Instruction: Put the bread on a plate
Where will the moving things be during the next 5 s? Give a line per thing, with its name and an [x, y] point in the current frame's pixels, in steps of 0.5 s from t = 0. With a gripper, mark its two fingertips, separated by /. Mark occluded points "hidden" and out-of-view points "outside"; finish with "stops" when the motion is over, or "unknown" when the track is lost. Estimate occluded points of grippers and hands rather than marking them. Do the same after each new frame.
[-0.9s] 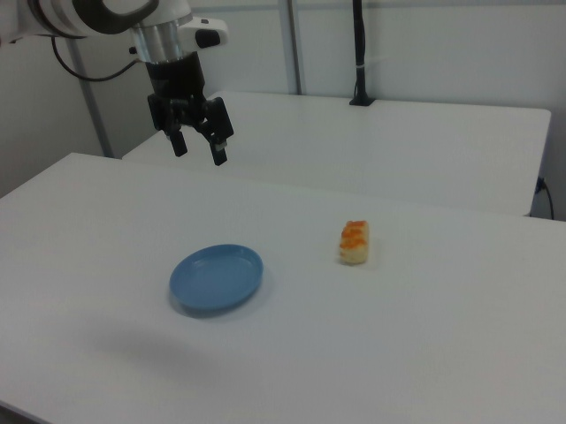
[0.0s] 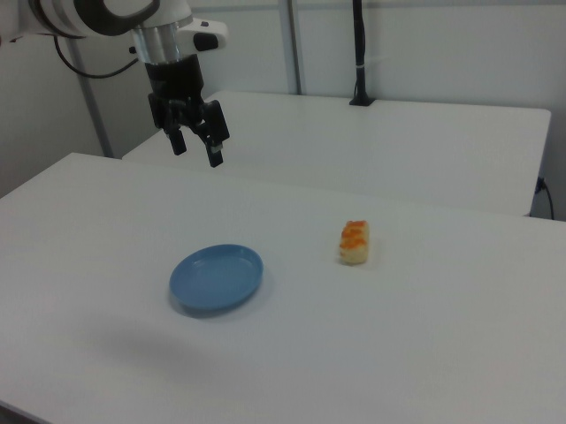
gripper: [217, 163]/[184, 153] [223, 161]/[183, 156] [255, 159]/[207, 160] [271, 162]/[223, 165] [300, 160]/[255, 165] [329, 183]/[289, 183] [336, 198]/[300, 195] [347, 218]/[313, 214] [359, 217]/[325, 214] [370, 227]/[336, 226] [372, 240]/[338, 242]

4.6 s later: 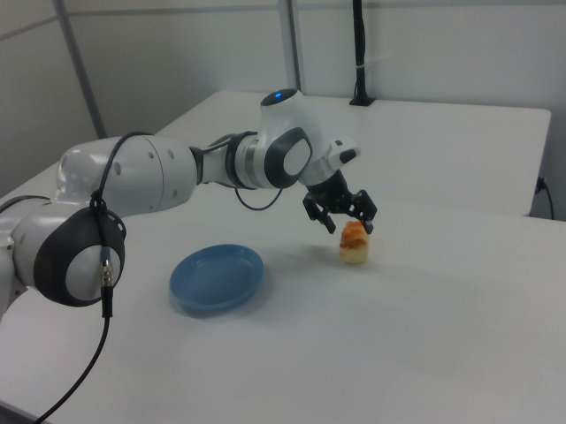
bread roll: [355, 242] [355, 242] [355, 243] [317, 222] [277, 200] [240, 185] [224, 221] [209, 255] [214, 269] [217, 279] [217, 279]
gripper: [371, 231]/[337, 231] [373, 242]/[338, 244] [369, 249]/[348, 250] [367, 237]/[351, 238] [329, 199]/[312, 200] [241, 190]/[224, 189] [209, 233]/[194, 232] [215, 260]/[201, 258] [224, 272]/[209, 271] [229, 264]/[202, 261] [233, 182]/[200, 176]

